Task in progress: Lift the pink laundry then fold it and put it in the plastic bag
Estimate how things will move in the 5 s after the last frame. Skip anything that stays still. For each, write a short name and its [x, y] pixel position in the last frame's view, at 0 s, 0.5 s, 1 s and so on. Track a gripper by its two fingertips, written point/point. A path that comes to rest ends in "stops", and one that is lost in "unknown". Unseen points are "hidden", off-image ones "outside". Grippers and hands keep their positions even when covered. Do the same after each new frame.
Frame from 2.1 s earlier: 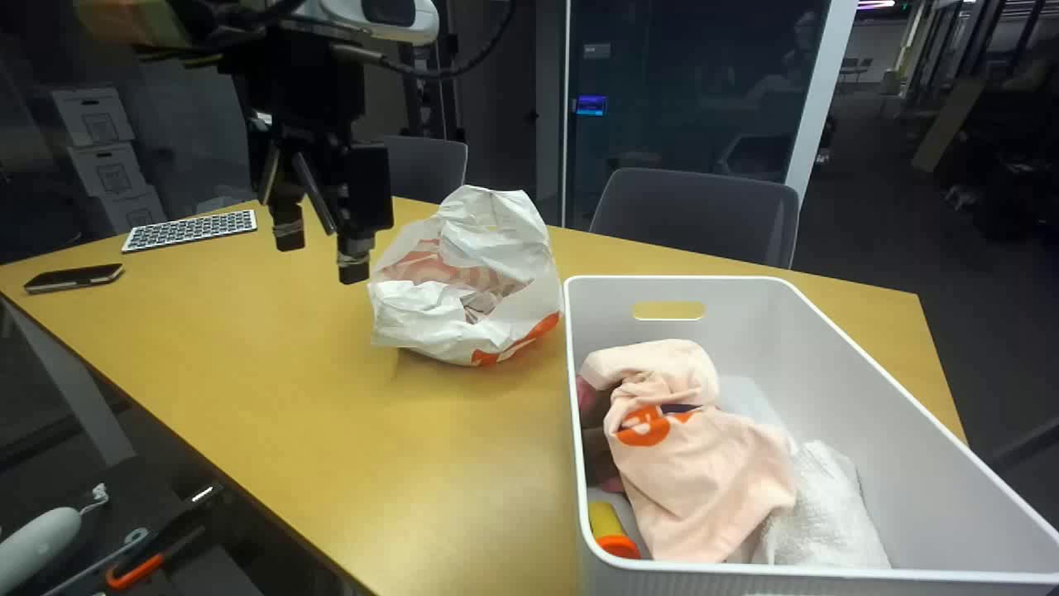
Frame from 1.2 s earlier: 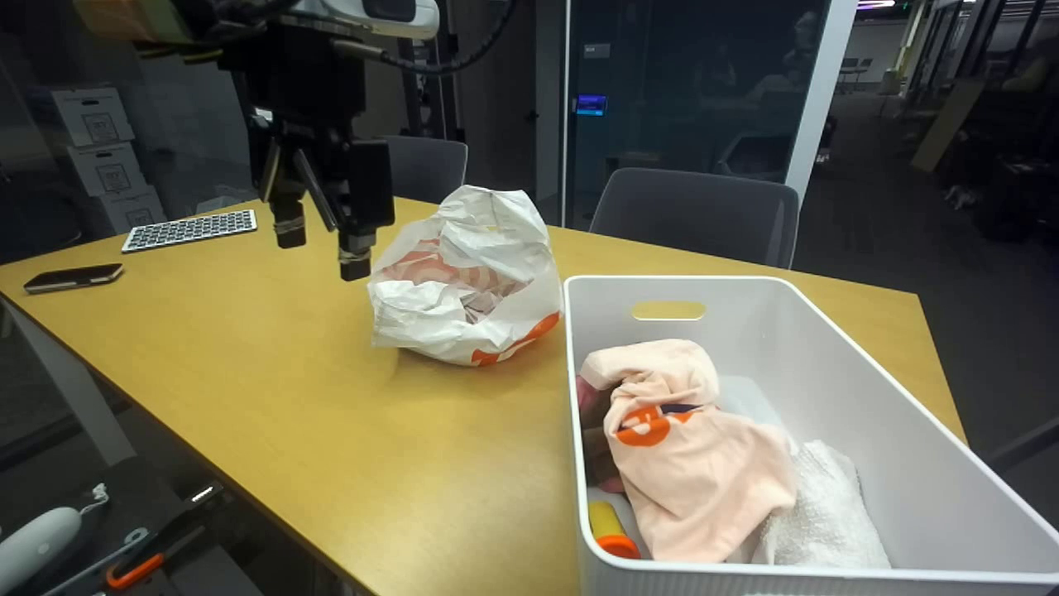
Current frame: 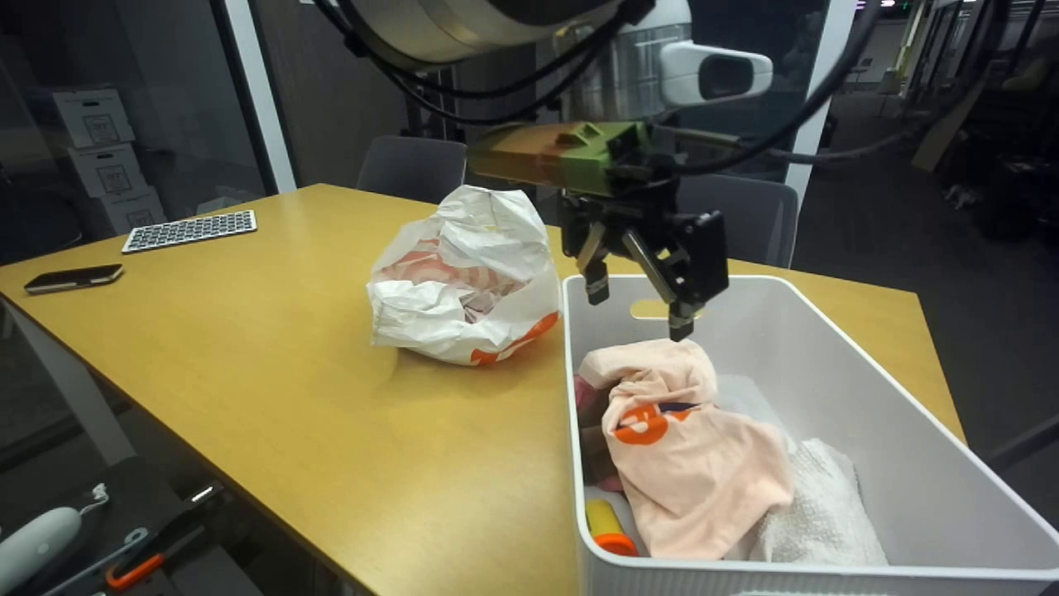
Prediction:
light pink printed shirt: [690, 454] [690, 454] [693, 455] [694, 455] [695, 455] [695, 455] [695, 455] [696, 456] [703, 460] [721, 418] [713, 260]
gripper: [679, 337]/[602, 305] [708, 431]/[635, 386] [726, 450]/[684, 427] [706, 445]/[706, 445] [708, 310]/[706, 309] [652, 292]/[619, 286] [666, 412]/[597, 377] [697, 474]/[631, 434] [696, 463]/[678, 453] [711, 405]/[711, 405] [693, 189]/[693, 189]

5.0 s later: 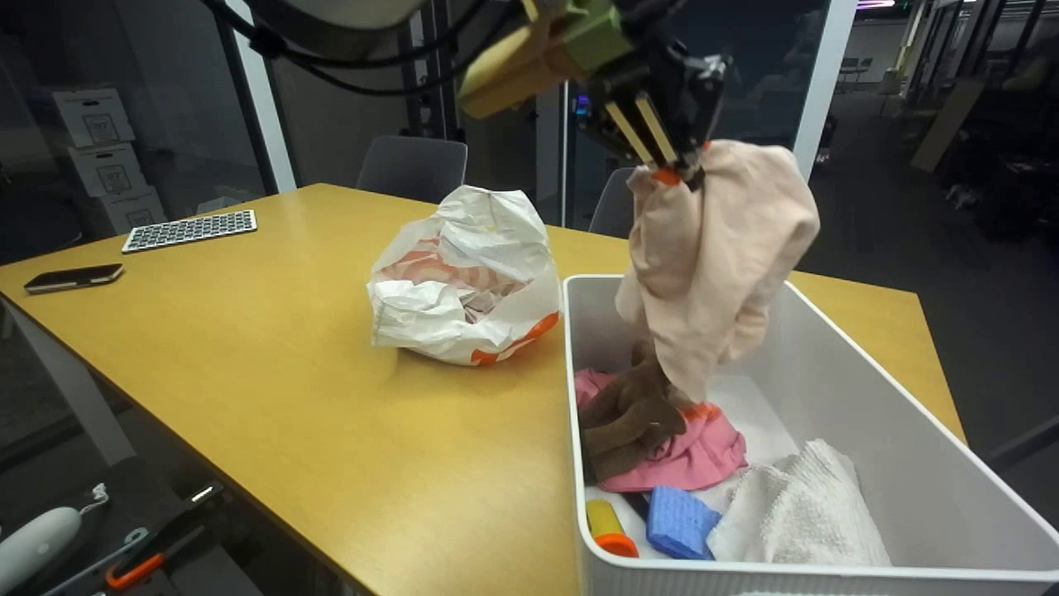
light pink printed shirt: [713, 260] [544, 182] [389, 303] [344, 411] [371, 467] [378, 481] [381, 485] [375, 492] [363, 508] [365, 510] [392, 487]
gripper: [693, 189]/[693, 189] [519, 99]/[519, 99] [373, 207]/[373, 207] [335, 331]/[335, 331] [359, 373]/[335, 364] [352, 402]/[300, 379] [398, 397]/[336, 366] [400, 479]/[346, 449] [337, 522]/[304, 499] [332, 506]/[331, 506] [397, 417]/[397, 417]

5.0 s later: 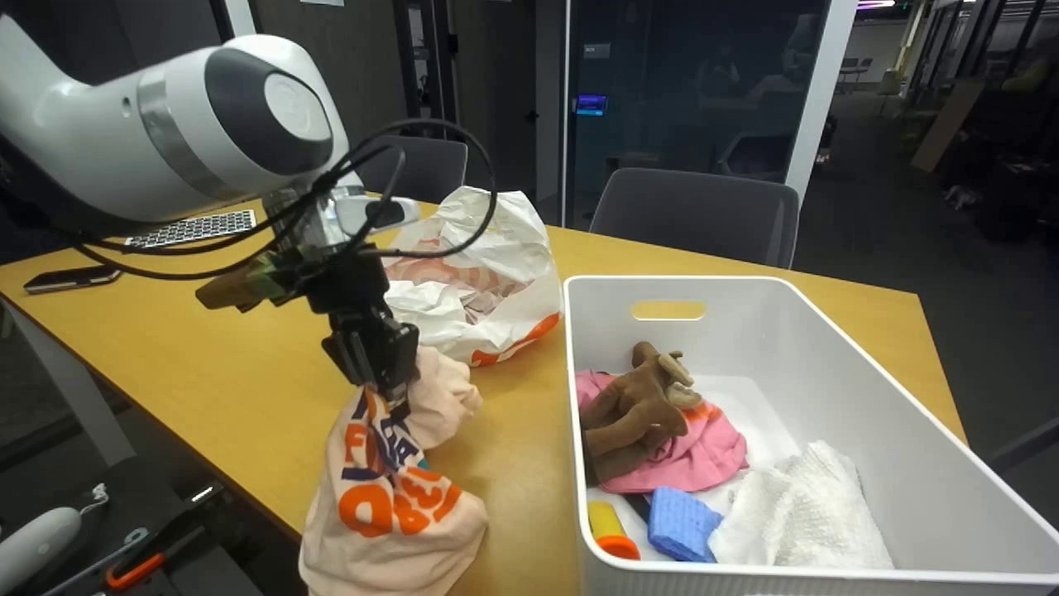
light pink printed shirt: [392, 487] [425, 401] [458, 315] [455, 341] [440, 407] [428, 457] [426, 466] [425, 464] [426, 463] [431, 468] [451, 461]
gripper: [397, 417]/[397, 417] [420, 301]/[420, 301] [441, 191]/[441, 191] [441, 253]/[441, 253] [401, 351]/[401, 351] [387, 446]/[386, 446] [399, 459]/[375, 457] [425, 423]/[375, 413] [388, 468]/[354, 435] [400, 517]/[365, 479] [420, 503]/[405, 490]

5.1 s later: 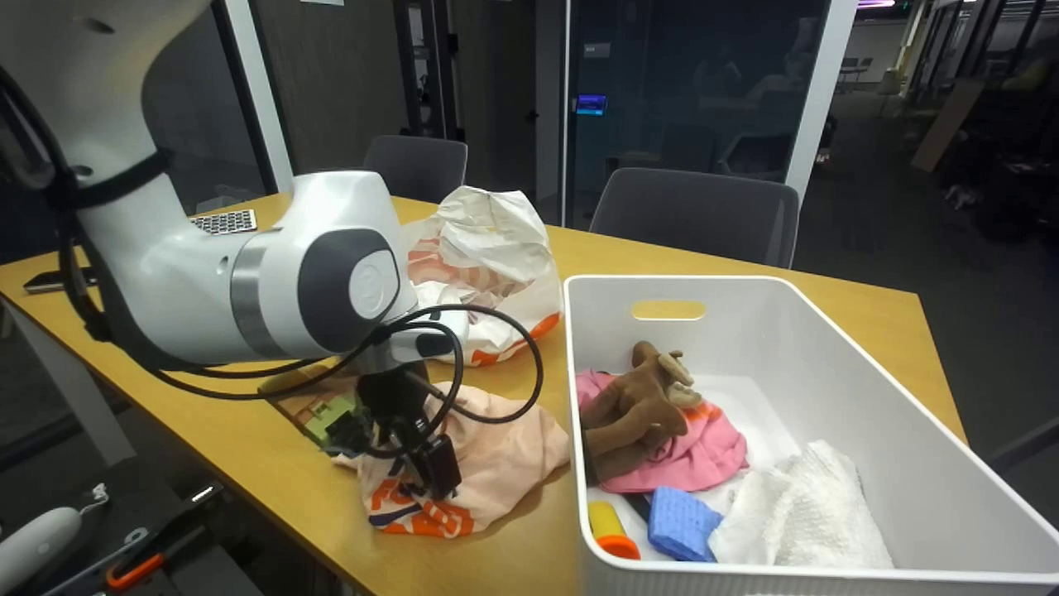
light pink printed shirt: [453, 460] [438, 370] [399, 291] [373, 241] [400, 236] [412, 227] [412, 235] [435, 257] [473, 289] [512, 320] [513, 318]
white and orange plastic bag: [468, 281] [469, 281] [470, 281] [470, 282] [471, 284] [470, 285] [471, 285] [480, 285] [495, 287] [510, 288] [509, 289]
gripper: [425, 495]/[413, 487] [432, 381]/[432, 381] [377, 273]/[377, 273] [366, 223]/[366, 223] [398, 218]/[398, 218] [408, 195]/[408, 195] [409, 202]/[409, 202] [404, 232]/[404, 232] [407, 269]/[407, 269] [535, 341]/[535, 341] [536, 304]/[536, 304]

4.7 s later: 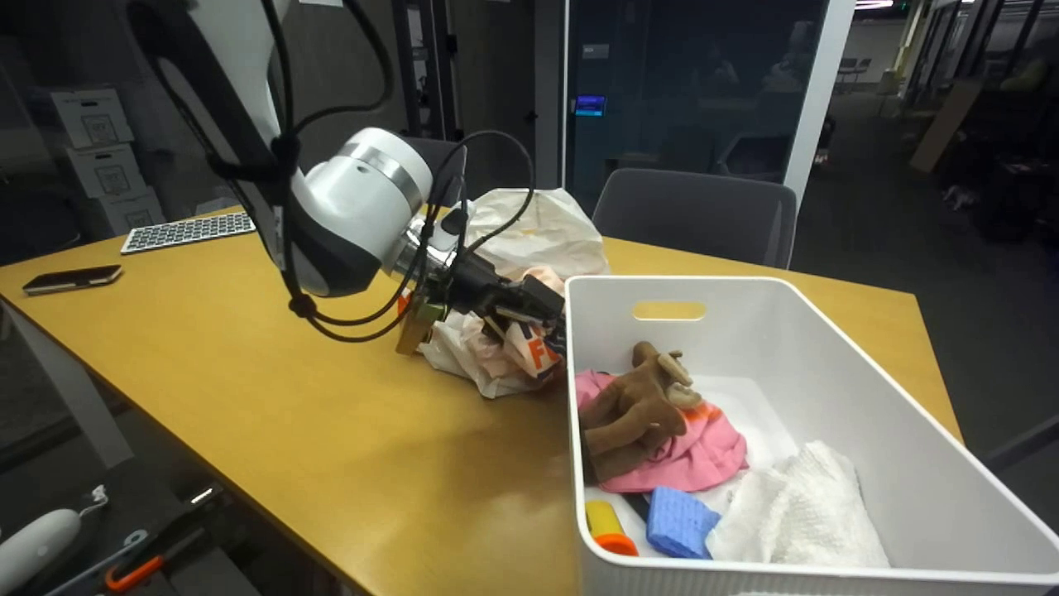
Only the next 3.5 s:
light pink printed shirt: [525, 326] [507, 314] [493, 303] [496, 295] [495, 290] stops
white and orange plastic bag: [515, 290] [507, 288] [500, 286] [501, 275] stops
gripper: [562, 339]/[562, 339] [513, 284]/[513, 284] [507, 299]/[507, 299] [509, 300]/[509, 300] [530, 290]/[511, 305] [520, 278]/[481, 303] [476, 277]/[433, 296] [433, 227]/[395, 240]

